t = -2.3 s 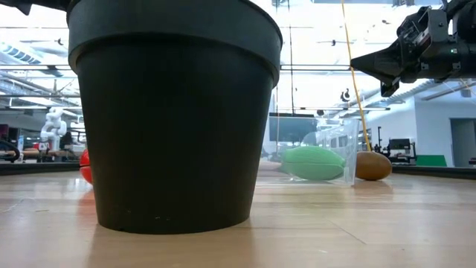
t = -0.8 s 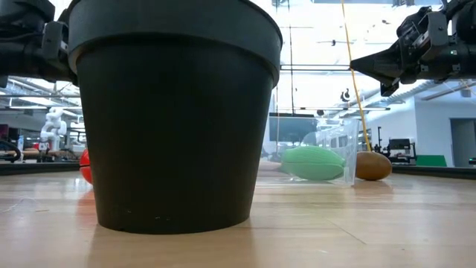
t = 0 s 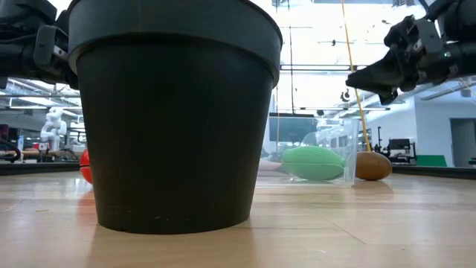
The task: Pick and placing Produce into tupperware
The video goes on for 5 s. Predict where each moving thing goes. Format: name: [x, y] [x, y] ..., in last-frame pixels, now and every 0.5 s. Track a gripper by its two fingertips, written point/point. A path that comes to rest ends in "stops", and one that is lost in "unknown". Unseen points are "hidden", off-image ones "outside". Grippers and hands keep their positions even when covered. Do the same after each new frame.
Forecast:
robot's right gripper: [347, 70]/[346, 74] [346, 65]/[343, 74] [353, 69]/[352, 78] [353, 87]/[350, 97] [362, 119]/[353, 124] [363, 130]/[352, 131] [365, 136]/[354, 137] [361, 134]/[350, 137] [364, 149]/[353, 150] [366, 161]/[355, 160] [363, 164]/[355, 163]

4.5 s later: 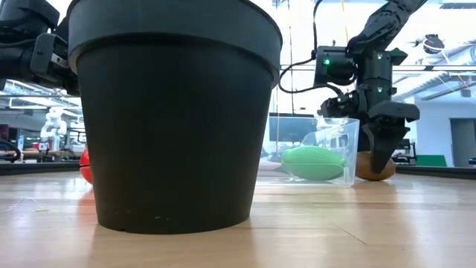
brown kiwi: [374, 166] [373, 166] [374, 165] [368, 113] [361, 62] [365, 33] [373, 29] [378, 39] [381, 44] [384, 43] [387, 42]
robot's right gripper: [366, 161]/[355, 160] [363, 164]/[355, 163] [366, 162]/[357, 161] [356, 123]/[348, 127] [353, 50]/[343, 63] [359, 17]/[346, 34] [369, 21]/[355, 38] [373, 27]/[358, 45] [379, 22]/[362, 39] [384, 18]/[366, 36] [384, 26]/[366, 44]

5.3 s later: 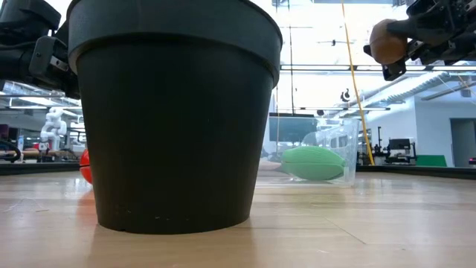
brown kiwi: [388, 42] [389, 43] [377, 51] [359, 51] [328, 64] [297, 78] [282, 93] [271, 107] [262, 121] [258, 130] [257, 142]
robot's right gripper: [384, 26]/[366, 44] [385, 28]/[367, 45] [368, 39]/[355, 56] [349, 37]/[337, 53] [315, 44]/[307, 59] [286, 67]/[280, 80] [268, 85]/[262, 95] [259, 98]/[254, 106] [258, 105]/[253, 110] [249, 121]/[247, 125] [252, 130]/[250, 134]

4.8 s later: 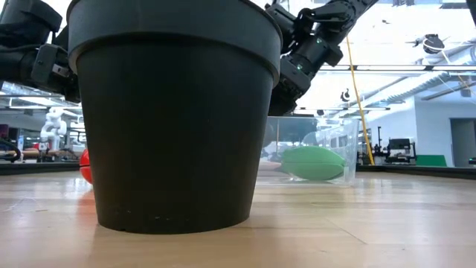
brown kiwi: [255, 138] [260, 147] [264, 150] [267, 151] [268, 153] [265, 158] [261, 162] stops
robot's right gripper: [250, 123]/[248, 128] [252, 137]/[250, 140] [257, 140]/[255, 143] [261, 145]/[256, 145] [262, 142]/[256, 145] [257, 139]/[253, 142] [254, 158]/[251, 160] [256, 160]/[252, 162] [258, 161]/[254, 163] [258, 135]/[255, 137] [264, 131]/[261, 133]

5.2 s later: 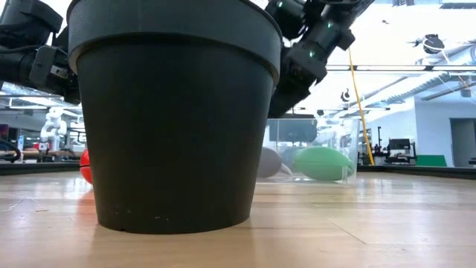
robot's right gripper: [264, 110]/[261, 114] [276, 98]/[276, 98] [273, 97]/[273, 97] [275, 56]/[275, 56] outside [340, 9]/[340, 9] [347, 27]/[347, 27] [355, 32]/[355, 32] [357, 41]/[357, 41] [356, 47]/[356, 47] [356, 50]/[356, 50]

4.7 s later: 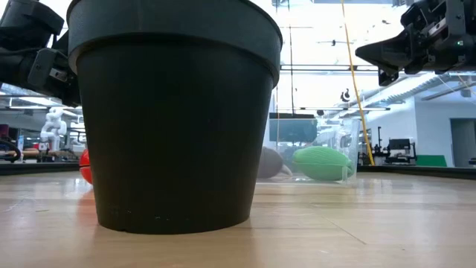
robot's left gripper: [146, 88]/[145, 87] [145, 86]/[144, 85] [150, 65]/[149, 64] [144, 56]/[135, 48] [143, 43]/[119, 24] [135, 93]/[117, 76] [142, 99]/[121, 79] [149, 115]/[130, 104] [146, 138]/[126, 131] [144, 156]/[123, 153] [145, 164]/[121, 165]
robot's right gripper: [356, 48]/[356, 48] [356, 50]/[356, 50] [356, 54]/[356, 54] [357, 54]/[357, 54] [357, 58]/[357, 58] [357, 65]/[357, 65] stops

